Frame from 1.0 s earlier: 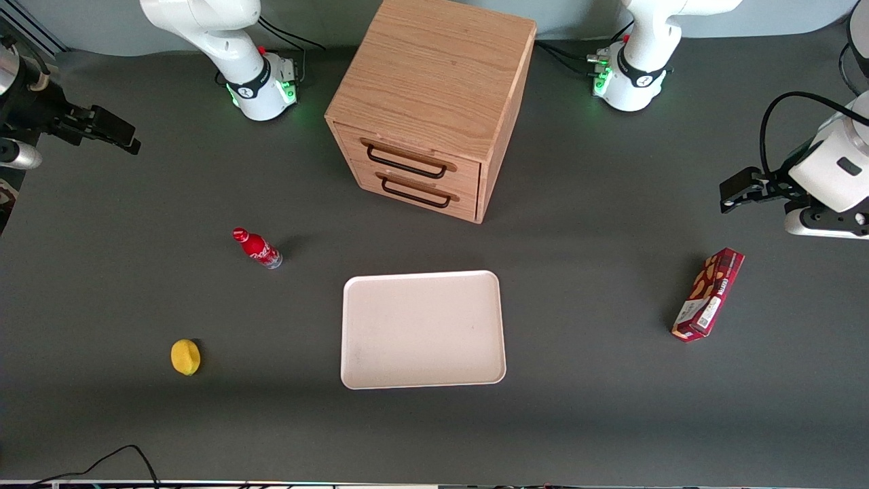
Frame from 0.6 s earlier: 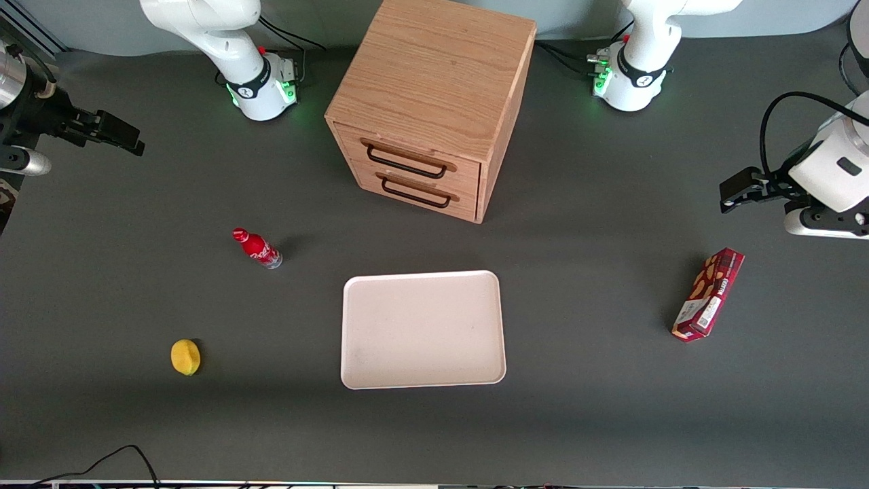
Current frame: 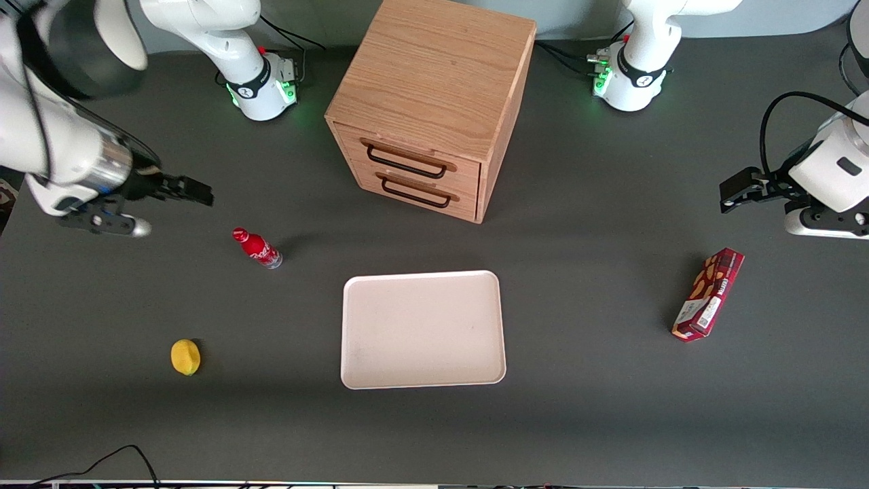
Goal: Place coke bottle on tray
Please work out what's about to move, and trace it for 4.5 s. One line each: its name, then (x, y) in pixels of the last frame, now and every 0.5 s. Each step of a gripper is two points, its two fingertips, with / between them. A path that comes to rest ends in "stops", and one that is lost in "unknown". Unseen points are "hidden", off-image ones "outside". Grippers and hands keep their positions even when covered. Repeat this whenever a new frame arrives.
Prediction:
red coke bottle: (258, 249) (257, 248) (249, 243) (241, 239) (236, 235) (292, 293) (344, 346) (353, 353) stops
left gripper: (210, 205)/(213, 194) (253, 239)/(261, 228) (241, 234)/(248, 223) (229, 230)/(236, 218) (218, 226)/(224, 215) (273, 293)/(278, 280) (327, 354)/(332, 340) (302, 326)/(307, 313) (238, 258)/(243, 246) (186, 202)/(190, 192)

